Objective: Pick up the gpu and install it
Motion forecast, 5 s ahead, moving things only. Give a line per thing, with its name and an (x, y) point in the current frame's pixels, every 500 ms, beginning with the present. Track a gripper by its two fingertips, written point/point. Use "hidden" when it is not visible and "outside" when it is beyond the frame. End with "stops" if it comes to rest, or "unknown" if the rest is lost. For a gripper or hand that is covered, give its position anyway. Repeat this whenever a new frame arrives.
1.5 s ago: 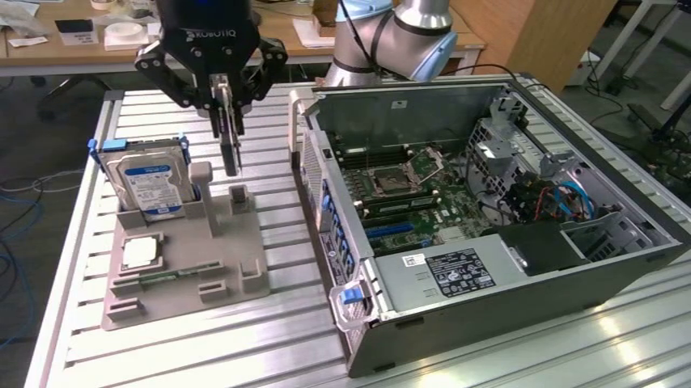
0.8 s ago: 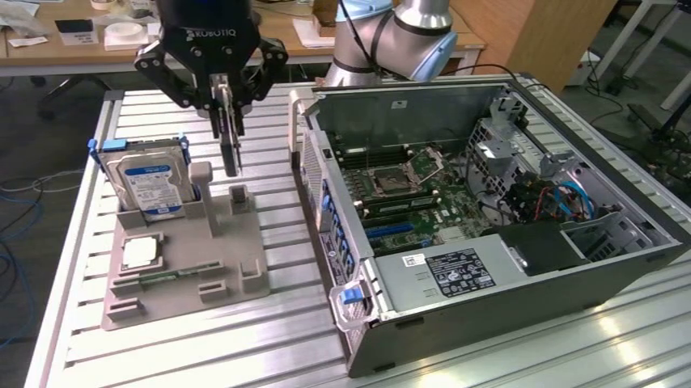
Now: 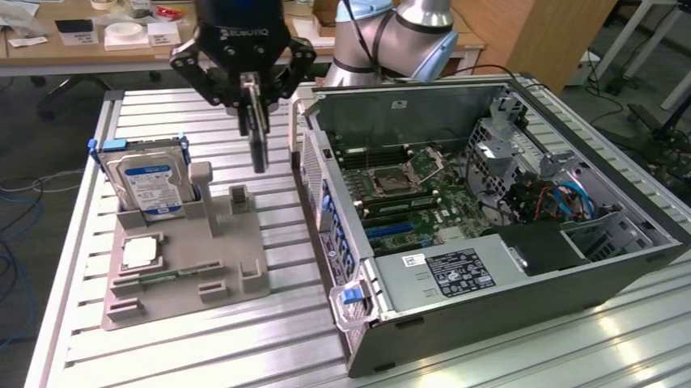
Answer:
graphics card: (256, 125) (278, 123) (301, 121) (323, 120) (342, 118) (358, 117) (378, 115) (397, 113) (412, 112) (427, 112) (442, 111)
gripper: (268, 130)/(251, 131) (288, 128)/(272, 130) (306, 126)/(291, 128) (324, 125)/(308, 127) (342, 124)/(327, 125) (360, 122)/(345, 124) (376, 121)/(362, 123) (393, 120)/(379, 121) (409, 118)/(396, 120) (425, 117)/(412, 118) (438, 120)/(425, 121)

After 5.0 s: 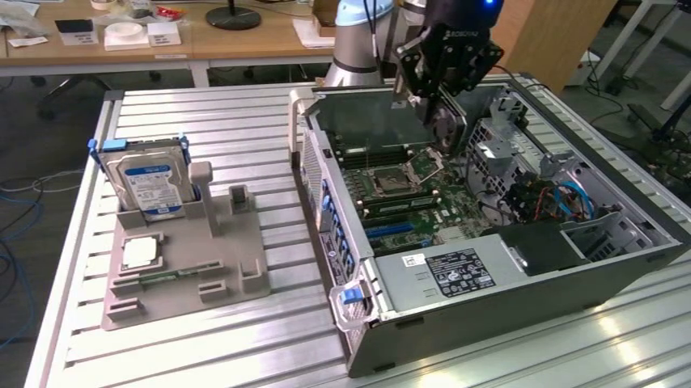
graphics card: (442, 111) (453, 110) (465, 109) (474, 108) stops
gripper: (438, 120)/(425, 121) (448, 119)/(436, 120) (463, 118)/(451, 119) (472, 117)/(461, 119) stops

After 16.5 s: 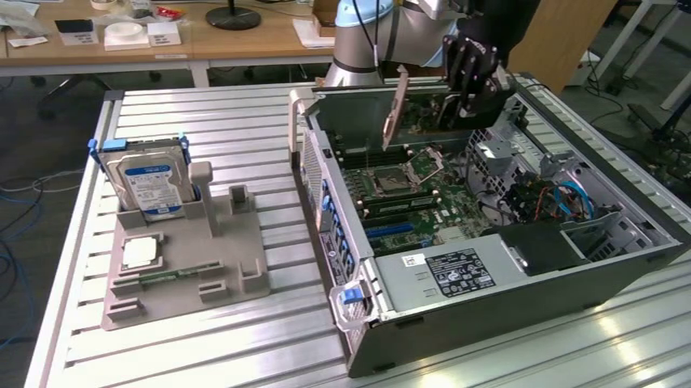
graphics card: (448, 111) (447, 112) (446, 114) (443, 120) (443, 126) (442, 132) (440, 137) (437, 142) (432, 148) (427, 154) (423, 160)
gripper: (449, 119)/(455, 128) (448, 120)/(454, 128) (446, 121)/(452, 129) (444, 128)/(450, 136) (444, 134)/(450, 142) (444, 139)/(449, 148) (443, 143)/(448, 152) (439, 148)/(444, 157) (434, 153)/(439, 162) (427, 159)/(432, 168) (425, 167)/(431, 176)

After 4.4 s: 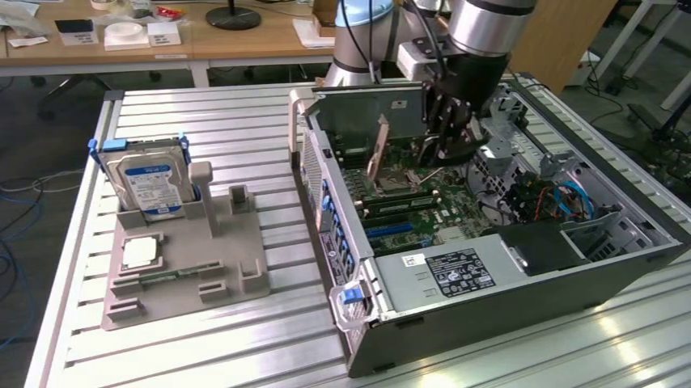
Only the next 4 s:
graphics card: (428, 153) (424, 159) (420, 165) (416, 169) (412, 174) (408, 179) (405, 183) stops
gripper: (428, 158)/(434, 166) (425, 165)/(431, 174) (424, 171)/(429, 180) (421, 176)/(426, 185) (411, 181)/(415, 190) (409, 186)/(414, 195) (410, 193)/(414, 202) stops

